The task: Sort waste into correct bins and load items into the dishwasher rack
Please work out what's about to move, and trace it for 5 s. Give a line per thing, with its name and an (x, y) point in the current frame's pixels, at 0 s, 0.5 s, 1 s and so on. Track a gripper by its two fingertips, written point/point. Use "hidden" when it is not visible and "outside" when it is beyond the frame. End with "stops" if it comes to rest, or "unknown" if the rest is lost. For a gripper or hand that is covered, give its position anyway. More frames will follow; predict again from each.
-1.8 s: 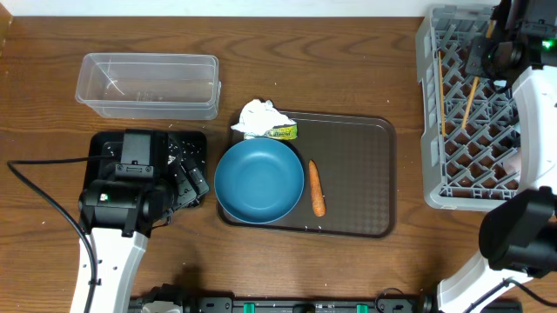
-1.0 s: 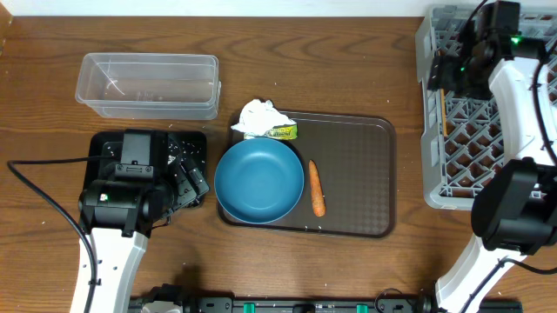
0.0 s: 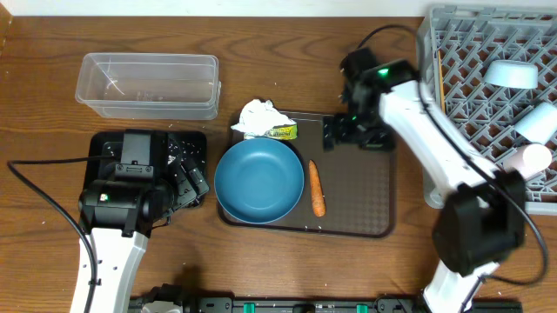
robot's left gripper: (154, 205)/(195, 180) (154, 205)/(195, 180) (154, 205)/(195, 180) (154, 205)/(195, 180) (171, 207)/(207, 177) (223, 206)/(257, 181) (252, 220)/(296, 212) (252, 218)/(298, 217) (250, 207)/(296, 208) (298, 209)/(342, 218) (322, 189)/(369, 194)
robot's right gripper: (326, 147)/(368, 149) (442, 112)/(496, 129) (452, 123)/(506, 143) stops

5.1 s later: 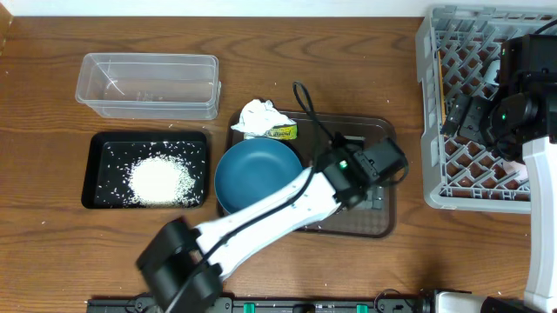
orange carrot: hidden (317, 189) (317, 189) (317, 189) (317, 189) (320, 193) (321, 191) (324, 190) (328, 188) (300, 182) (226, 167)
robot's left gripper: (320, 190)/(366, 193) (318, 184)/(359, 181) (313, 189)/(352, 186) (312, 192)/(350, 189) (313, 195)/(350, 193) (316, 200)/(351, 199) (311, 196)/(344, 187) (318, 193)/(337, 186) (324, 192)/(334, 190) (333, 181)/(343, 179) (240, 152)/(250, 146)

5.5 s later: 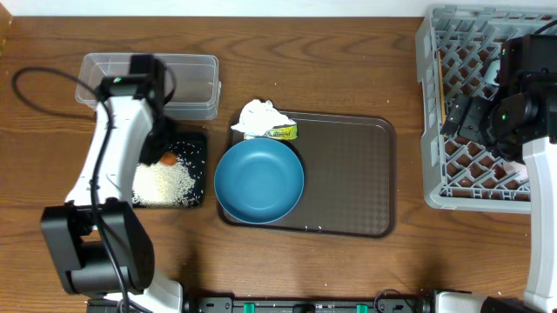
orange carrot: (151, 152) (151, 168) (151, 181) (151, 181) (151, 181) (151, 181) (151, 181) hidden hidden (151, 181) (151, 181)
robot's left gripper: (150, 159)/(156, 150) (141, 182)/(148, 172) (146, 181)/(158, 165) (168, 160)/(187, 137) (246, 181)/(288, 172) (269, 202)/(309, 202) (256, 197)/(295, 195) (199, 178)/(236, 160) (121, 196)/(154, 161) stops
robot's right gripper: (452, 124)/(505, 144) (452, 124)/(505, 144) (452, 124)/(505, 144) (452, 124)/(505, 144) (452, 124)/(505, 144) (452, 124)/(505, 144) (452, 124)/(505, 144) (452, 124)/(505, 144) (452, 124)/(505, 144) (452, 124)/(505, 144) (419, 128)/(465, 150)

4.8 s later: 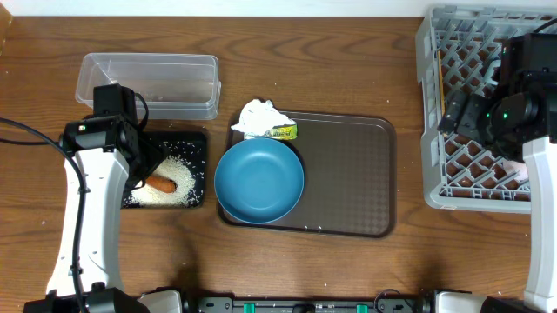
blue plate: (259, 180) (259, 180) (259, 180) (259, 180) (259, 180) (260, 181) (288, 186) (317, 189) (321, 189) stops
robot's right gripper: (443, 120)/(494, 141) (383, 128)/(424, 148) (305, 140)/(348, 138) (272, 166)/(316, 166) (278, 183)/(319, 185) (290, 199)/(329, 200) (315, 197)/(355, 200) (365, 175)/(409, 185) (279, 169)/(323, 159) (251, 193)/(291, 179) (260, 204)/(296, 193)

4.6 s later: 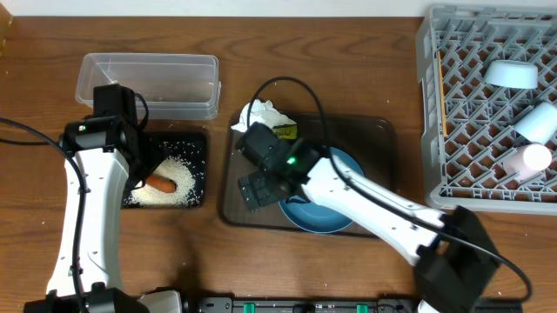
blue plate: (321, 189) (322, 189) (323, 189) (355, 152) (387, 114) (406, 92) hidden hidden (554, 52) (550, 42) (547, 30)
robot's right gripper: (250, 197)/(290, 183) (262, 206)/(295, 196) (277, 204)/(285, 202) (280, 192)/(280, 192) (292, 139)/(292, 139) (423, 64)/(423, 64) (549, 0)/(549, 0) outside outside outside outside

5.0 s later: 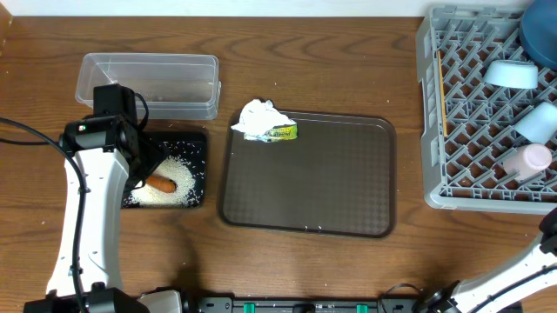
blue plate: (547, 30) (547, 28) (548, 29) (548, 30) (547, 30) (548, 28) (553, 35) (555, 52) hidden hidden (552, 37)
robot's right gripper: outside (517, 55)/(547, 70) (546, 31)/outside (535, 24)/outside (529, 40)/outside (527, 45)/outside (548, 53)/outside (553, 50)/(553, 50) outside outside outside

